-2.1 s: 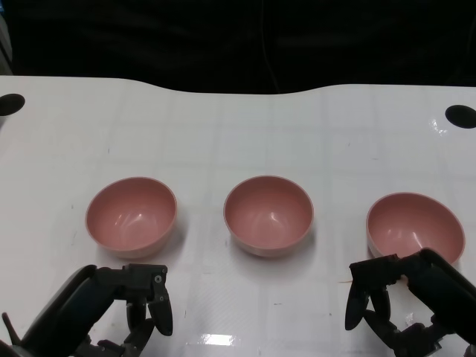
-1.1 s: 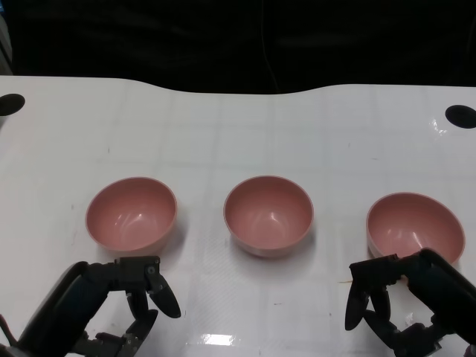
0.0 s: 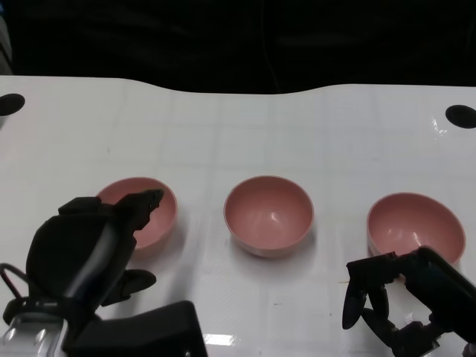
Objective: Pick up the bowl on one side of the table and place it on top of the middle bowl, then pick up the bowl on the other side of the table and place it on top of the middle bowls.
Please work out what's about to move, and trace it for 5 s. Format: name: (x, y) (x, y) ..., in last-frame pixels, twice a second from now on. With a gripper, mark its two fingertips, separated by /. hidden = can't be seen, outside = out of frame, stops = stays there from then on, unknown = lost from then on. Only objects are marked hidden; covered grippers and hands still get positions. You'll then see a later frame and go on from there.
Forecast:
pink bowl: (132, 218) (132, 218) (127, 216) (138, 192) (189, 169) (226, 173) (253, 196) (267, 209) stops
left gripper: (155, 278)/(162, 193) (149, 273)/(152, 208) (150, 262)/(156, 225) (157, 239)/(164, 204) (196, 224)/(197, 196) (222, 227)/(226, 203) (239, 244)/(251, 220) (244, 253)/(283, 186) (225, 265)/(268, 211) (202, 278)/(242, 253) (179, 291)/(215, 295)
right gripper: (363, 310)/(345, 328) (361, 311)/(344, 329) (361, 311)/(343, 329) (361, 311)/(343, 329) (361, 311)/(343, 329) (360, 311)/(342, 329) (360, 312)/(342, 329) (360, 312)/(341, 329) (362, 308)/(343, 326) (364, 304)/(345, 321) (366, 300)/(347, 317)

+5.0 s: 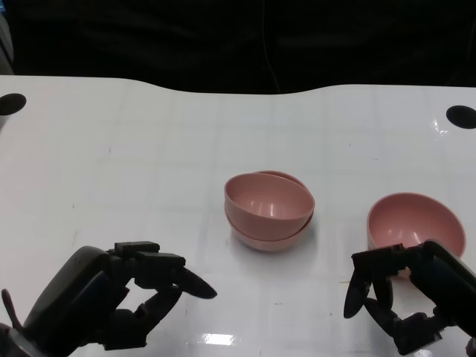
pink bowl: (415, 235) (415, 235) (415, 235) (415, 235) (417, 231) (410, 210) (385, 174) (322, 155) (286, 171) (259, 195) (259, 200)
left gripper: (179, 291)/(215, 295) (170, 297)/(201, 309) (161, 303)/(186, 324) (159, 305)/(182, 330) (163, 307)/(184, 331) (164, 308)/(185, 331) (165, 309)/(186, 332) stops
right gripper: (366, 300)/(347, 317) (384, 296)/(361, 273) (402, 292)/(374, 230) (414, 290)/(384, 227) (419, 281)/(388, 235) (402, 260)/(385, 225) (374, 228)/(364, 198) (324, 209)/(314, 180) (297, 214)/(277, 185) (278, 226)/(243, 196) (280, 226)/(245, 192)

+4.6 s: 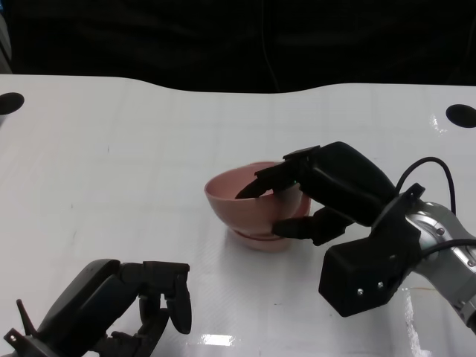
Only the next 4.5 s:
pink bowl: (254, 199) (261, 201) (264, 202) (264, 200) stops
right gripper: (274, 228)/(237, 198) (282, 226)/(247, 191) (292, 232)/(256, 191) (304, 256)/(263, 209) (311, 276)/(271, 225) (322, 281)/(285, 218) (339, 292)/(305, 219) (349, 305)/(316, 243) (369, 298)/(340, 295) (386, 300)/(367, 319)

